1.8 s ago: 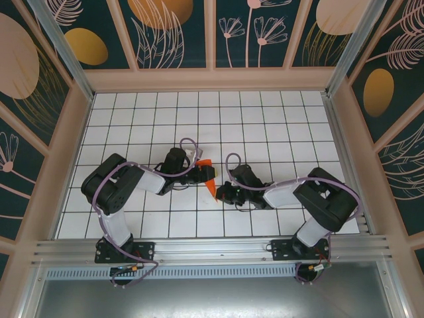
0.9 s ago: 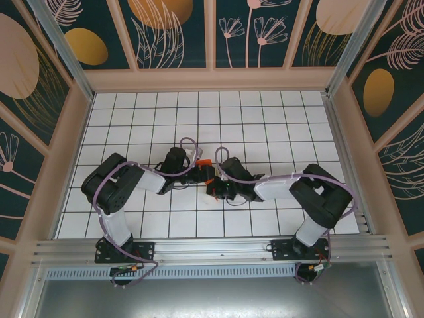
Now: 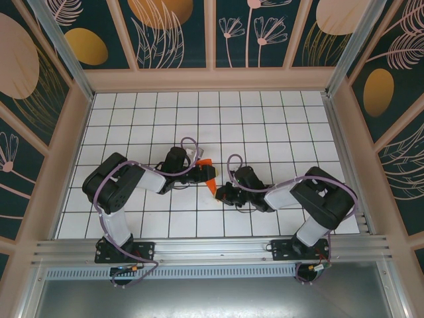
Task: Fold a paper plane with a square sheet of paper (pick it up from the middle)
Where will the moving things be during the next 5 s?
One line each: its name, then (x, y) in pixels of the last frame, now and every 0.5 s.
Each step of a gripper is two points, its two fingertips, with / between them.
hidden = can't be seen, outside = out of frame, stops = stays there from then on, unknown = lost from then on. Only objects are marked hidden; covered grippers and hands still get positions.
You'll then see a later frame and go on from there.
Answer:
robot's right gripper: (215, 196)/(216, 197) (219, 201)/(220, 201) (210, 186)/(210, 186) (213, 188)/(214, 188) (215, 190)/(215, 190) (213, 191)/(214, 191) (213, 191)/(214, 191) (214, 192)/(215, 192) (207, 189)/(208, 189) stops

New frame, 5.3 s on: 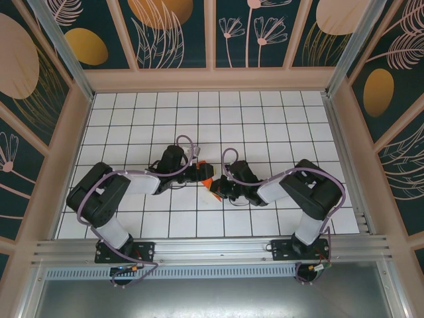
robot's left gripper: (207, 174)/(215, 172) (206, 176)/(215, 174) (201, 170)/(210, 168) (189, 160)/(198, 158) (183, 152)/(191, 149) (201, 172)/(208, 169) (202, 176)/(208, 174) (202, 176)/(208, 174) (202, 176)/(207, 174) (191, 165)/(200, 164) (204, 174)/(212, 173)

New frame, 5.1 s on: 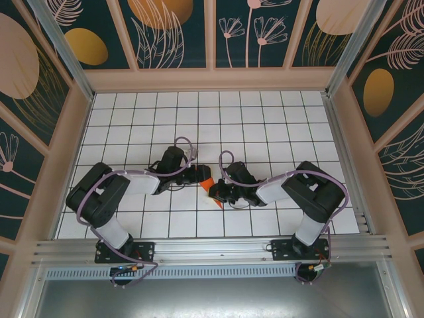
robot's left gripper: (204, 176)/(212, 174) (197, 172)/(205, 170) (188, 160)/(196, 157) (205, 167)/(212, 165) (207, 170)/(213, 168) (208, 176)/(211, 175) stops
robot's right gripper: (208, 195)/(209, 195) (208, 195)/(209, 195) (208, 194)/(208, 194) (207, 193)/(207, 193) (207, 193)/(207, 193) (206, 193)/(207, 193) (202, 191)/(203, 191) (209, 198)/(209, 198) (210, 198)/(211, 198) (214, 202)/(214, 202) (226, 204)/(228, 205)

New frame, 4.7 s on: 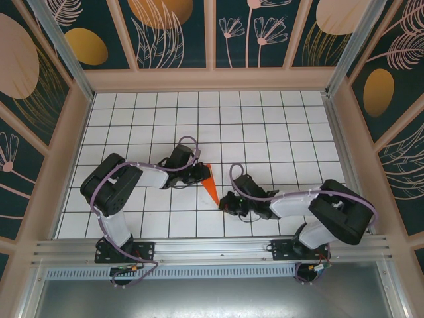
orange folded paper plane: (208, 181) (203, 179) (203, 179) (203, 179) (203, 179) (203, 178) (203, 178) (203, 178) (202, 178) (198, 182) (199, 181)
robot's left gripper: (208, 175)/(210, 174) (201, 168)/(210, 166) (187, 168)/(201, 164) (191, 170)/(208, 168) (188, 173)/(203, 172) (187, 172)/(192, 171) (182, 172)/(197, 170) (188, 167)/(206, 165) (186, 173)/(197, 171) (182, 179)/(187, 178) (184, 178)/(188, 177)
robot's right gripper: (219, 207)/(220, 207) (231, 196)/(234, 198) (228, 182)/(235, 185) (226, 179)/(233, 183) (225, 180)/(232, 184) (217, 180)/(224, 184) (213, 178)/(220, 181) (215, 180)/(223, 183) (214, 180)/(221, 183) (208, 178)/(216, 182) (204, 177)/(212, 180)

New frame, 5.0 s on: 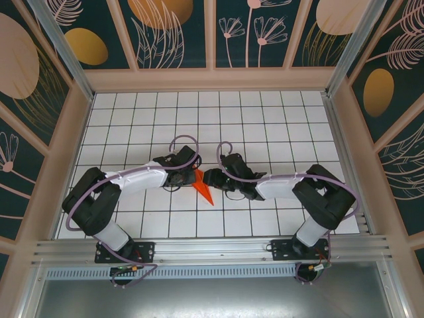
orange folded paper plane: (199, 181) (199, 181) (199, 181) (199, 181) (198, 182) (198, 183) (197, 183) (199, 181) (208, 175) (216, 170) (215, 168)
robot's left gripper: (184, 178)/(188, 177) (184, 177)/(188, 177) (184, 177)/(188, 176) (184, 177)/(188, 176) (183, 178)/(187, 178) (183, 179)/(186, 179) (183, 179)/(186, 179) (182, 177)/(187, 176) (171, 163)/(180, 160) (165, 167)/(174, 163) (165, 167)/(174, 164)
robot's right gripper: (204, 178)/(212, 180) (200, 174)/(207, 176) (198, 176)/(206, 178) (197, 183)/(205, 184) (197, 183)/(205, 184) (195, 178)/(204, 179) (195, 186)/(204, 186) (199, 187)/(200, 187) (218, 169)/(218, 169) (218, 172)/(222, 173) (214, 171)/(221, 171)

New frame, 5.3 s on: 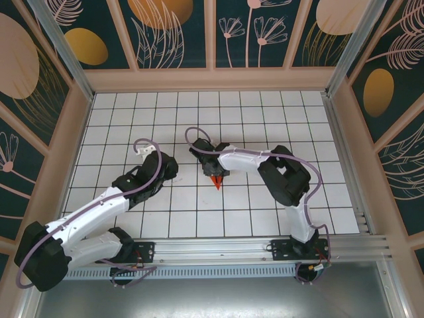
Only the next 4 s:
orange folded paper plane: (215, 166) (215, 162) (215, 159) (217, 157) stops
robot's left gripper: (163, 166)/(172, 162) (161, 166)/(171, 162) (160, 166)/(170, 162) (159, 165)/(169, 161) (137, 161)/(160, 153) (106, 158)/(128, 143) (105, 157)/(127, 147) (105, 152)/(128, 144) (106, 150)/(129, 143)
robot's right gripper: (213, 170)/(221, 170) (213, 165)/(221, 165) (211, 161)/(224, 161) (217, 145)/(234, 146) (272, 140)/(296, 149) (291, 146)/(313, 155) (291, 146)/(313, 152) (285, 144)/(308, 147) (289, 142)/(312, 146)

